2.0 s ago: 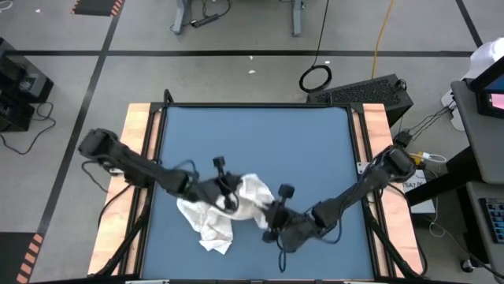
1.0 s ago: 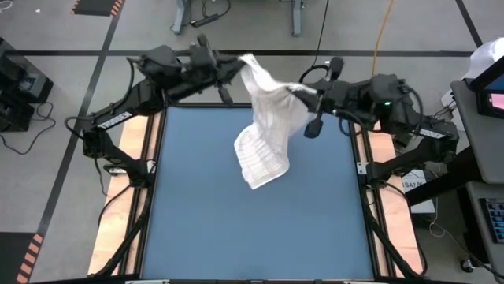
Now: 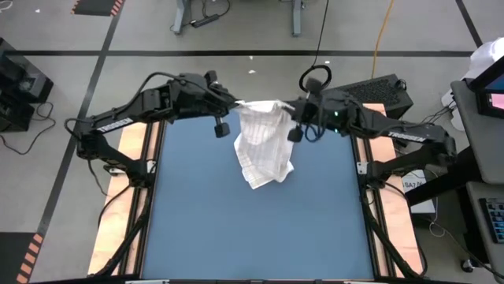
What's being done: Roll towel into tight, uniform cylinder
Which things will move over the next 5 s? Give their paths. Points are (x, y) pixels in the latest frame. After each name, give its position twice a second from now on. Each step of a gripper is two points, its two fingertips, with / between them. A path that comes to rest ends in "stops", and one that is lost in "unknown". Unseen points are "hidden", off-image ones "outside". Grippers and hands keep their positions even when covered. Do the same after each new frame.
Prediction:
white towel: (264, 142) (264, 147) (267, 155) (264, 158) (264, 162) (262, 164) (261, 165) (259, 166) (254, 170) (247, 175) (243, 178)
robot's left gripper: (241, 100)/(241, 100) (243, 113)/(243, 113) (246, 148)/(246, 148) (247, 144)/(247, 144) (257, 143)/(257, 143) (258, 143)/(258, 144) (258, 144)/(258, 144) (254, 146)/(254, 147) (225, 159)/(225, 159) (211, 184)/(212, 184) (208, 183)/(208, 183)
robot's right gripper: (279, 103)/(279, 103) (277, 128)/(277, 127) (283, 152)/(283, 152) (277, 166)/(277, 166) (297, 183)/(298, 179) (305, 181)/(305, 174) (293, 171)/(294, 164) (288, 168)/(289, 161) (289, 163)/(291, 156) (284, 168)/(285, 162) (286, 182)/(287, 176)

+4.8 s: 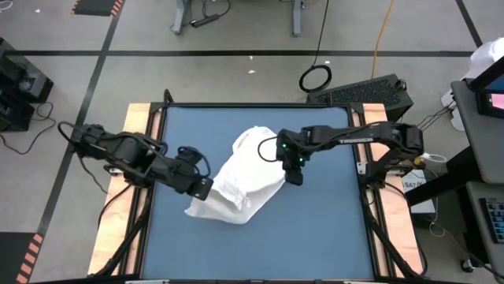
white towel: (243, 178) (243, 177) (243, 177) (246, 164) (250, 151) (254, 139) (251, 98) (258, 132) (268, 155) (274, 165) (275, 167)
robot's left gripper: (208, 188)/(208, 188) (211, 178)/(211, 178) (211, 175)/(211, 175) (220, 157)/(220, 157) (215, 136)/(215, 136) (211, 129)/(212, 129) (208, 61)/(208, 61) (237, 114)/(237, 114) (249, 173)/(249, 173) (254, 207)/(255, 207) (255, 206)/(263, 212)
robot's right gripper: (285, 176)/(285, 170) (285, 187)/(284, 181) (276, 181)/(278, 174) (283, 168)/(283, 168) (304, 106)/(304, 106) (304, 86)/(304, 86) (302, 52)/(302, 52) (303, 95)/(303, 95) (314, 133)/(314, 132) (320, 162)/(324, 157) (314, 164)/(318, 158)

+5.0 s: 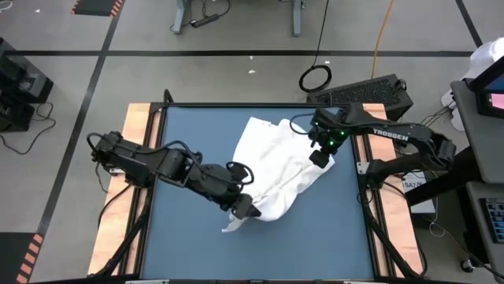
white towel: (275, 167) (274, 170) (272, 185) (272, 185) (272, 185) (272, 185) (267, 179) (258, 169) (250, 159) stops
robot's left gripper: (255, 206)/(263, 212) (240, 221)/(252, 228) (239, 203)/(253, 212) (247, 135)/(258, 141) (240, 126)/(250, 131) (244, 128)/(250, 133) (238, 130)/(238, 131) (227, 101)/(227, 101) (224, 90)/(224, 90) (228, 91)/(228, 91) (227, 94)/(228, 94)
robot's right gripper: (314, 164)/(318, 158) (313, 167)/(316, 161) (310, 167)/(314, 161) (311, 161)/(316, 156) (303, 153)/(309, 152) (292, 153)/(298, 152) (292, 152)/(298, 151) (292, 149)/(299, 148) (296, 134)/(304, 136) (301, 139)/(309, 140) (291, 138)/(297, 139)

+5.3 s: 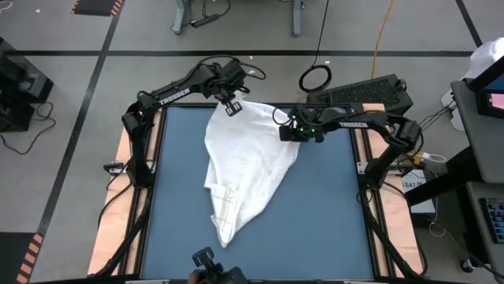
robot's left gripper: (228, 94)/(228, 95) (228, 95)/(228, 96) (229, 96)/(229, 97) (230, 97)/(230, 97) (229, 100)/(230, 100) (232, 103)/(233, 104) (235, 105)/(235, 106) (236, 105)/(236, 105) (227, 108)/(228, 108) (223, 106)/(223, 106) (222, 107)/(222, 107)
robot's right gripper: (290, 140)/(291, 140) (305, 131)/(310, 133) (295, 132)/(299, 133) (282, 133)/(282, 133) (300, 131)/(306, 131) (300, 135)/(308, 138) (297, 135)/(297, 136) (286, 130)/(286, 130) (264, 129)/(266, 129) (281, 125)/(285, 123) (280, 135)/(287, 129)

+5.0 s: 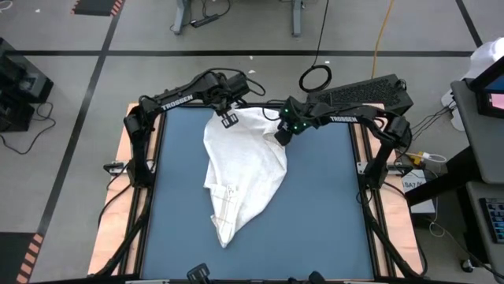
white towel: (243, 163) (243, 163) (244, 162) (246, 162) (248, 163) (248, 163) (248, 163) (251, 163) (254, 164) (253, 167) (252, 171)
robot's left gripper: (222, 107)/(222, 107) (222, 106)/(222, 107) (222, 102)/(222, 103) (231, 106)/(231, 107) (235, 115)/(235, 116) (238, 132)/(238, 133) (245, 115)/(245, 115) (265, 86)/(265, 87) (264, 87)/(264, 88) (262, 85)/(263, 85) (260, 96)/(260, 96)
robot's right gripper: (280, 135)/(287, 129) (281, 129)/(282, 128) (291, 116)/(291, 116) (306, 100)/(306, 99) (309, 125)/(315, 120) (286, 145)/(293, 142) (278, 169)/(280, 169) (282, 185)/(282, 185) (286, 169)/(286, 169) (278, 187)/(278, 187) (279, 177)/(279, 177)

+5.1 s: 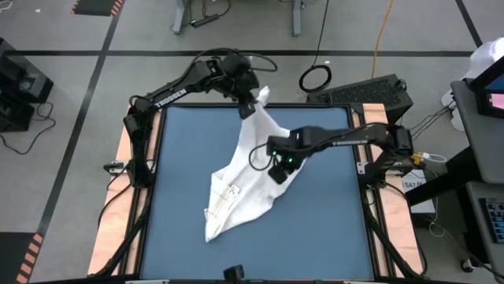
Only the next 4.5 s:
robot's left gripper: (255, 101)/(255, 101) (250, 106)/(251, 107) (252, 108)/(252, 108) (253, 110)/(253, 111) (253, 110)/(253, 111) (252, 114)/(252, 114) (242, 122)/(242, 123) (242, 136)/(242, 137) (241, 144)/(241, 145) (242, 147)/(242, 147)
robot's right gripper: (286, 170)/(286, 169) (300, 141)/(301, 140) (309, 146)/(313, 145) (300, 140)/(305, 139) (297, 130)/(297, 130) (307, 157)/(307, 157) (305, 169)/(305, 169) (304, 159)/(310, 157) (310, 147)/(319, 145) (306, 153)/(312, 153)

